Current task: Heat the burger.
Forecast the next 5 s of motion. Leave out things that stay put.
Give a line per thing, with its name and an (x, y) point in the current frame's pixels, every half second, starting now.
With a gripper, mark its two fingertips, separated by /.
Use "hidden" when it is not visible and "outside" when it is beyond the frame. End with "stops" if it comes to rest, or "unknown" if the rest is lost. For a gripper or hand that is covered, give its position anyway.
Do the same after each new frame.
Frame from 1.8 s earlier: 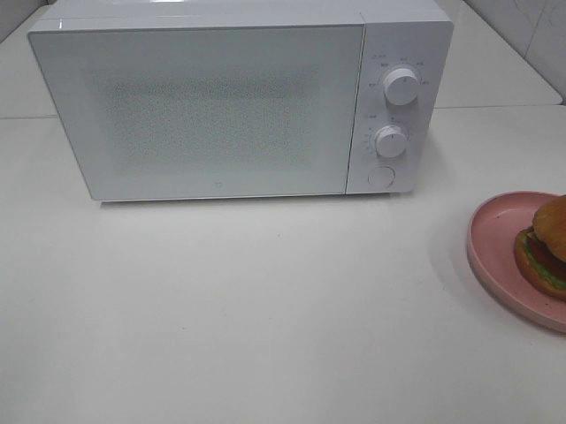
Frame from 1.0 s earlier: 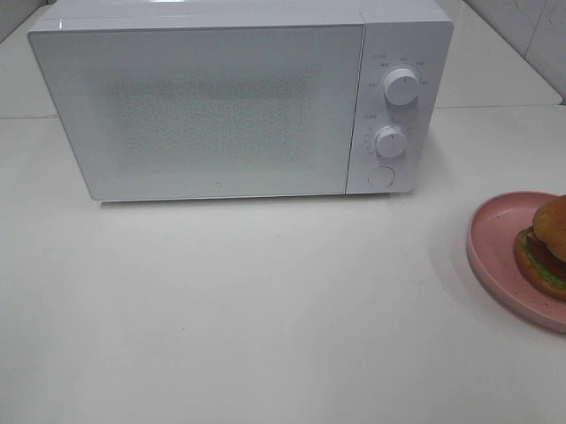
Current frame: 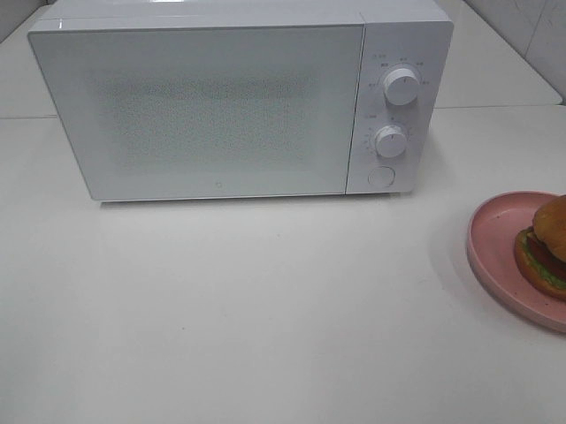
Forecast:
right gripper: outside outside outside outside outside (527, 119)/(530, 113) (431, 158)/(434, 154) (372, 180)/(375, 176) (354, 171)/(358, 167) (356, 181)/(359, 176) (377, 184)/(379, 180)

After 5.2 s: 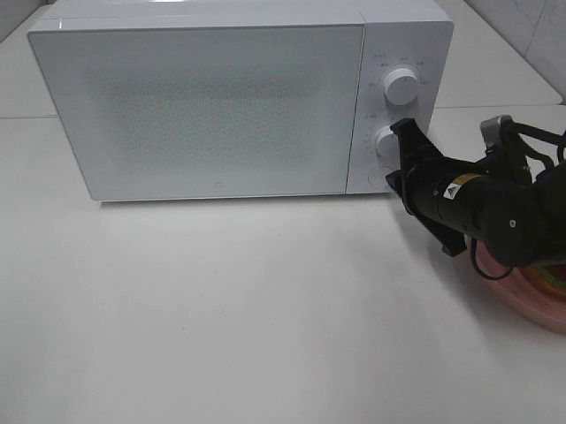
white microwave door: (205, 113) (205, 113) (205, 113) (201, 126) (196, 140) (183, 158) (141, 192) (122, 201) stops
right gripper: (387, 180)/(390, 177) (384, 185)/(386, 182) (372, 178)/(375, 175) (371, 179)/(374, 175) (370, 179)/(373, 176) (370, 179)/(372, 176) (369, 181)/(372, 178) (367, 187)/(371, 182) (383, 198)/(395, 190) (421, 232)/(475, 213) (450, 253)/(520, 226)

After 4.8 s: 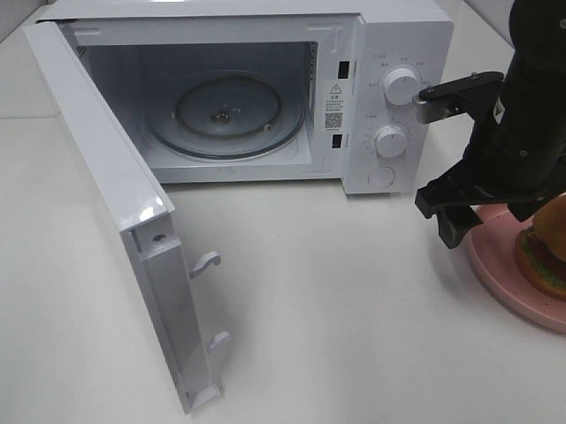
pink plate: (555, 261) (555, 261) (555, 261) (554, 261) (541, 252) (536, 244) (533, 237) (501, 242) (468, 247) (428, 241) (394, 238)
burger: (562, 247) (562, 247) (562, 247) (558, 246) (547, 229) (542, 221) (540, 214) (515, 217) (487, 220) (434, 212) (396, 210)
right gripper: (451, 246)/(522, 218) (449, 269)/(515, 242) (444, 295)/(499, 265) (461, 291)/(487, 271) (469, 284)/(483, 269) (468, 282)/(481, 267) (465, 280)/(480, 264) (438, 287)/(449, 271) (412, 294)/(419, 279) (403, 299)/(407, 282) (393, 303)/(394, 284)

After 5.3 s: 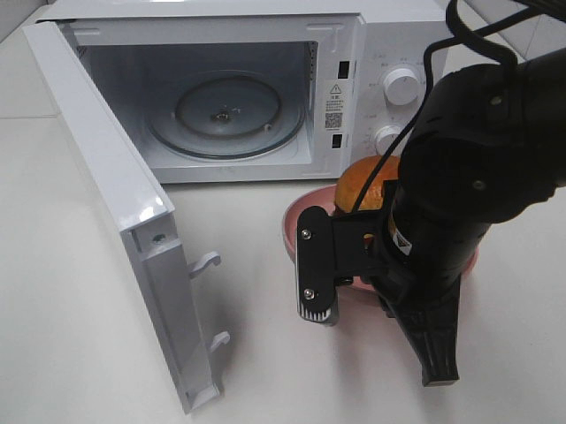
pink plate: (380, 238) (325, 235) (282, 230) (276, 209) (246, 167) (235, 150) (228, 139) (228, 131) (235, 126) stops
burger: (384, 210) (325, 201) (283, 195) (281, 178) (255, 135) (243, 120) (235, 111) (233, 105) (241, 100) stops
right gripper: (389, 305)/(389, 284) (363, 295)/(363, 276) (341, 288)/(344, 269) (341, 263)/(343, 246) (313, 212)/(315, 195) (289, 192)/(291, 176) (265, 180)/(268, 164) (251, 171)/(254, 156) (248, 165)/(251, 151) (245, 166)/(255, 148) (242, 171)/(266, 146)

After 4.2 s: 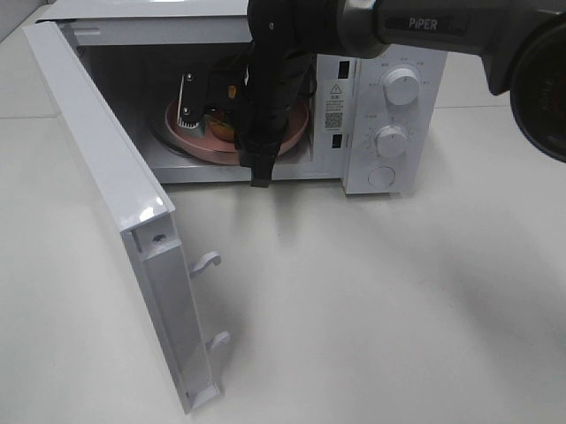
right gripper: (247, 163)/(249, 149) (244, 168)/(259, 147) (240, 173)/(270, 146) (237, 172)/(279, 141) (238, 177)/(287, 151) (265, 191)/(320, 170) (386, 202)/(451, 183) outside outside outside outside

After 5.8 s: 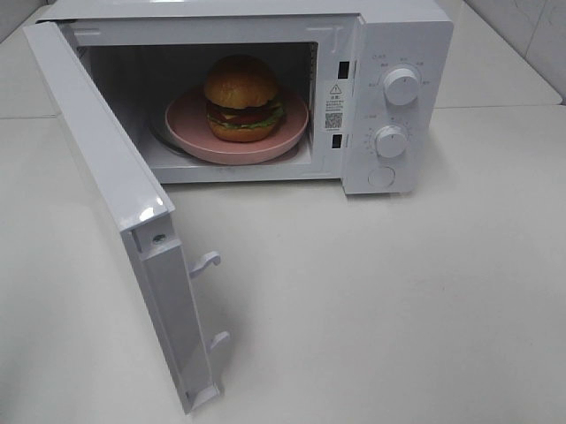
white microwave door: (122, 201) (122, 201) (122, 201) (122, 201) (126, 198) (156, 172) (185, 146) (205, 126) (205, 116) stops
left gripper: outside outside outside (10, 195)/(13, 169) (70, 217)/(63, 193) (113, 185)/(107, 168) (155, 153)/(151, 143) (204, 129)/(201, 123) (266, 120)/(264, 115) (323, 98)/(321, 93) (327, 131)/(325, 126)

